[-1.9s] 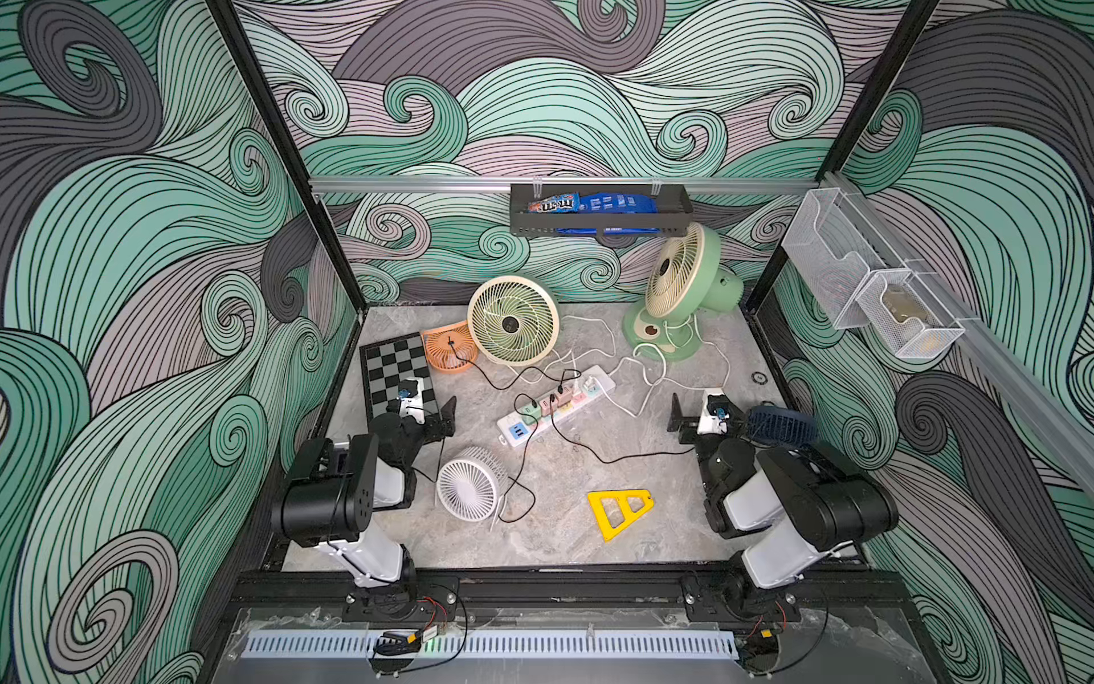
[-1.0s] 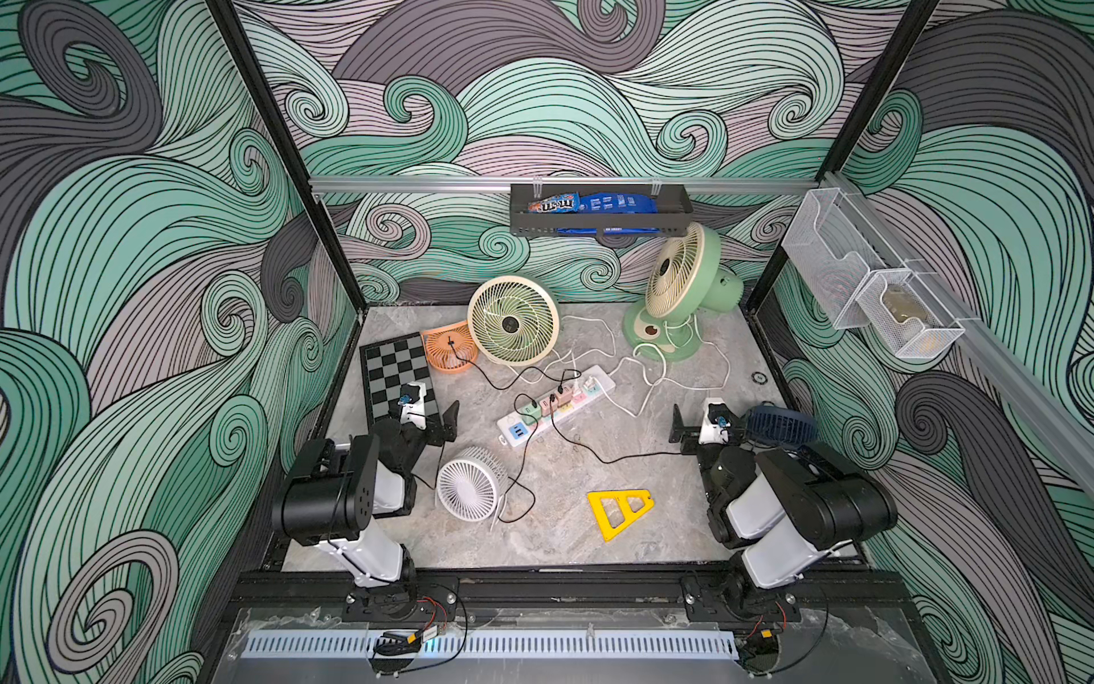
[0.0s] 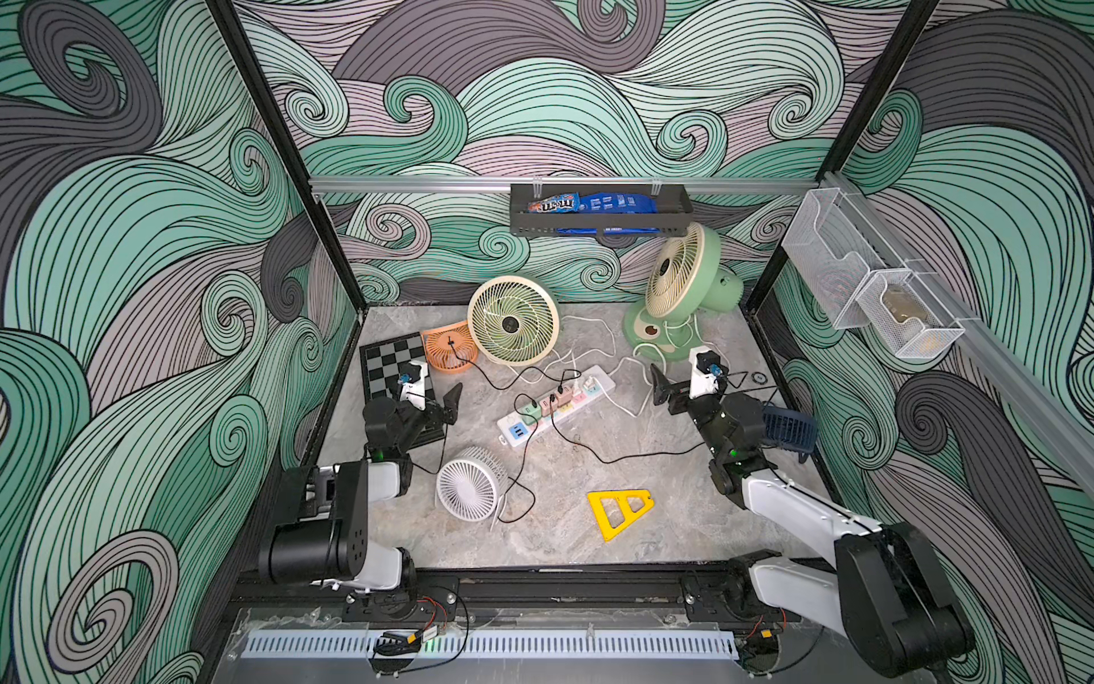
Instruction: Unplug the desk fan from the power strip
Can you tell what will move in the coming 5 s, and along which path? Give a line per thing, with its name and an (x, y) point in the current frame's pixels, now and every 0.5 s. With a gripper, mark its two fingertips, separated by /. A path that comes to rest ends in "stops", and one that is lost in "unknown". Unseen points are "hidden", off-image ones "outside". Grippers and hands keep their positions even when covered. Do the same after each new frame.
robot's left gripper: (425, 376)/(461, 387) (439, 355)/(469, 369) (470, 389)/(490, 406) (497, 402)/(517, 418) (500, 400)/(519, 413) (509, 406)/(528, 420) (517, 411)/(533, 423) (525, 403)/(537, 412) (527, 408)/(535, 414) stops
robot's right gripper: (653, 365)/(695, 355) (622, 372)/(653, 368) (592, 401)/(602, 401) (559, 425)/(560, 425) (534, 420)/(534, 420) stops

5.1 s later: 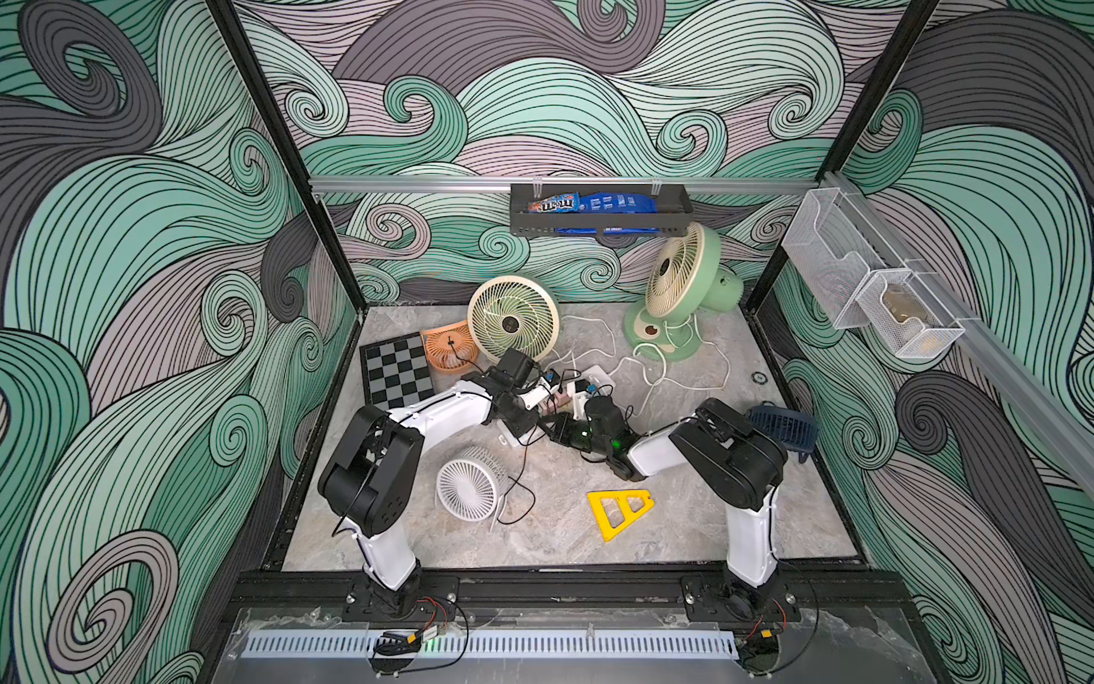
green plug adapter: hidden hidden hidden hidden (491, 426) (477, 449) (472, 462) stops
small white fan: (470, 484) (470, 484) (470, 484) (470, 484) (470, 484) (466, 498) (462, 515) stops
robot's left gripper: (527, 414)/(533, 423) (526, 413)/(533, 422) (527, 411)/(534, 419) (525, 411)/(532, 420) (485, 413)/(492, 420) (464, 464)/(469, 471) (459, 465)/(466, 474) (468, 417)/(478, 429) (503, 400)/(513, 409) (519, 402)/(529, 410) (528, 403)/(539, 411)
robot's right gripper: (541, 422)/(541, 422) (541, 422)/(541, 422) (541, 422)/(542, 422) (541, 422)/(542, 422) (544, 421)/(544, 421) (560, 393)/(560, 394) (569, 390)/(572, 391) (566, 399)/(569, 399) (561, 408)/(561, 409) (556, 412)/(556, 412) (553, 415)/(553, 415)

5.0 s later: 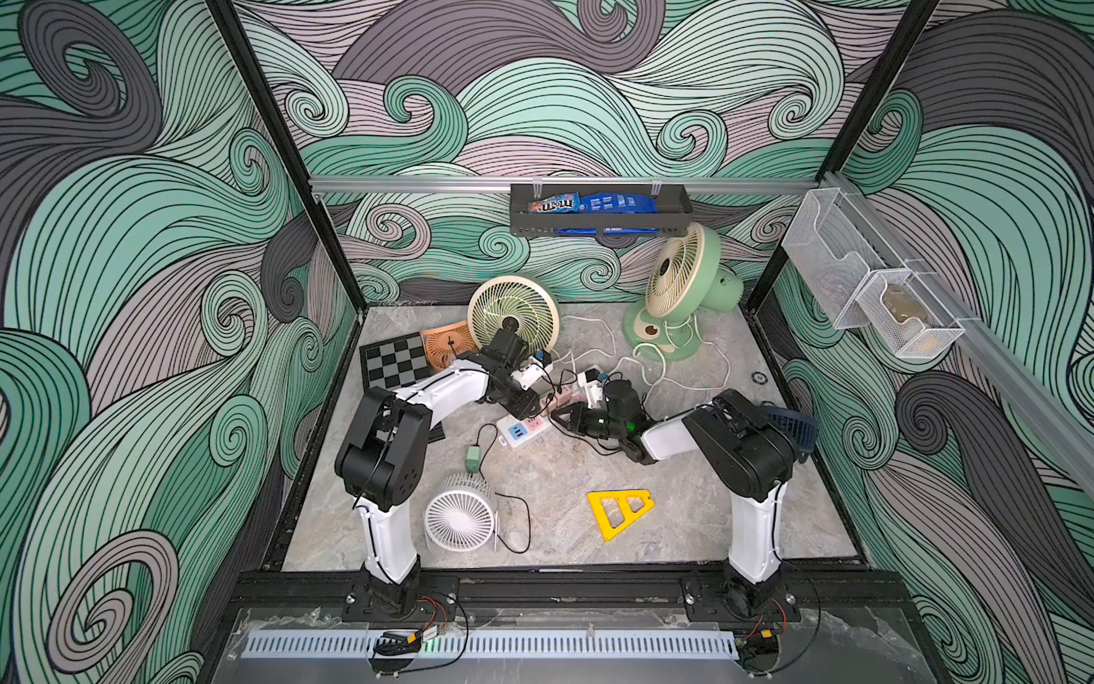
pink plug adapter: (549, 404) (549, 404) (549, 404) (549, 404) hidden hidden hidden hidden (568, 400) (605, 393) (665, 420)
robot's left gripper: (528, 403)/(539, 411) (534, 404)/(545, 414) (539, 407)/(547, 414) (540, 408)/(547, 415) (540, 407)/(547, 414) (540, 407)/(547, 415) (539, 409)/(546, 416) (542, 407)/(549, 414) (551, 404)/(557, 412) (591, 391)/(597, 399) (657, 420)/(663, 428)
robot's right gripper: (553, 415)/(553, 415) (552, 415)/(552, 415) (551, 416)/(552, 416) (551, 417)/(551, 417) (551, 417)/(551, 417) (551, 417)/(551, 417) (551, 418)/(551, 418) (551, 418)/(551, 418) (574, 399)/(575, 399) (657, 366)/(658, 367) (713, 367)/(715, 368)

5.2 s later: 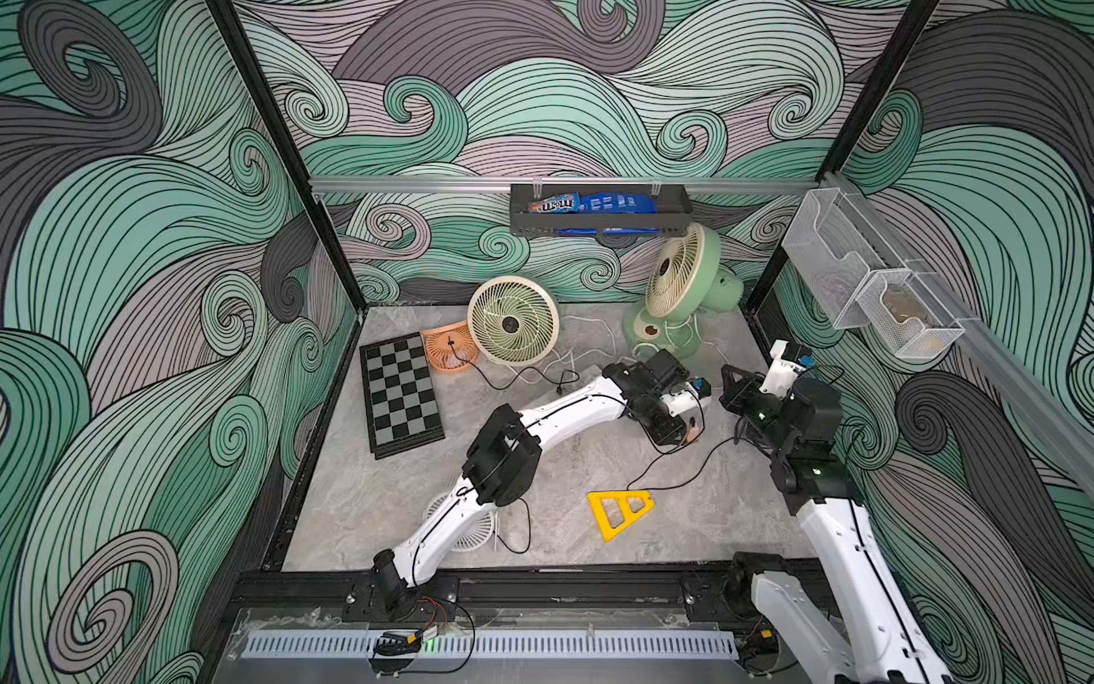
pink plug adapter: (691, 433) (692, 451) (698, 464) stops
robot's left gripper: (676, 432)/(682, 440) (680, 451)/(685, 459) (675, 448)/(684, 463) (651, 422)/(661, 438) (580, 376)/(591, 389) (535, 385)/(548, 398) (539, 385)/(552, 397) (549, 394)/(561, 407) (555, 397)/(564, 406) stops
robot's right gripper: (725, 366)/(727, 367) (724, 378)/(726, 379) (719, 378)/(723, 380) (697, 374)/(701, 376) (646, 396)/(649, 398) (598, 398)/(598, 398) (580, 400)/(581, 400) (572, 405)/(573, 406) stops

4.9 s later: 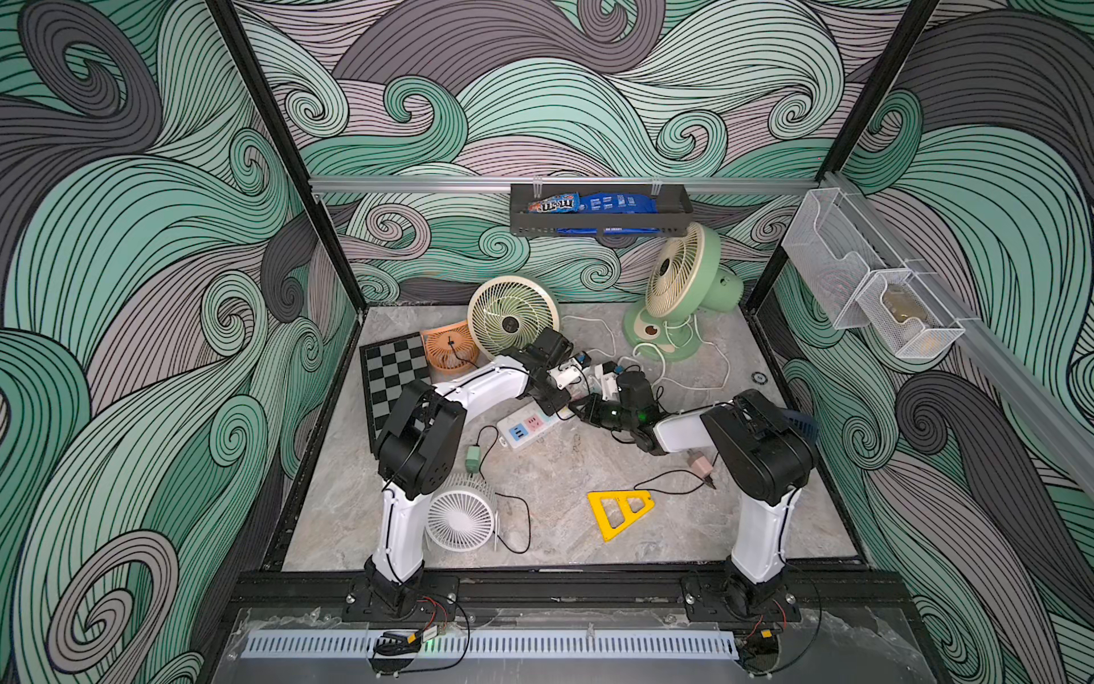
robot's left gripper: (557, 397)/(563, 404) (554, 394)/(560, 402) (554, 394)/(560, 402) (554, 396)/(560, 404) (555, 394)/(561, 402) (552, 393)/(558, 400) (528, 376)/(535, 382) (478, 362)/(486, 365) (465, 382)/(473, 385) (460, 383)/(472, 387) (455, 367)/(470, 372)
robot's right gripper: (571, 406)/(571, 406) (570, 404)/(570, 404) (568, 404)/(568, 404) (567, 404)/(568, 404) (567, 403)/(568, 404) (566, 402)/(567, 403) (565, 401)/(566, 401) (570, 400)/(570, 400) (584, 387)/(585, 388) stops

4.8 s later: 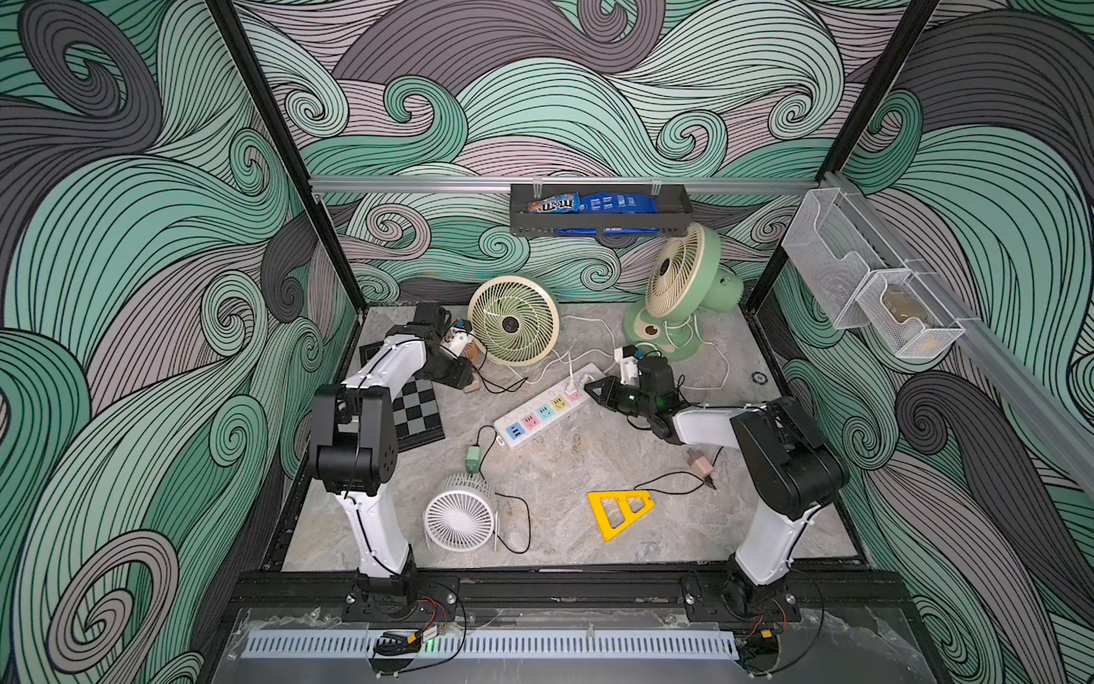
robot's left gripper: (456, 377)/(470, 381) (465, 354)/(480, 360) (522, 365)/(533, 373) (547, 384)/(555, 390) (560, 385)/(567, 392) (568, 390)/(574, 396) (570, 387)/(576, 394) (568, 389)/(575, 396) (570, 386)/(577, 394) stops

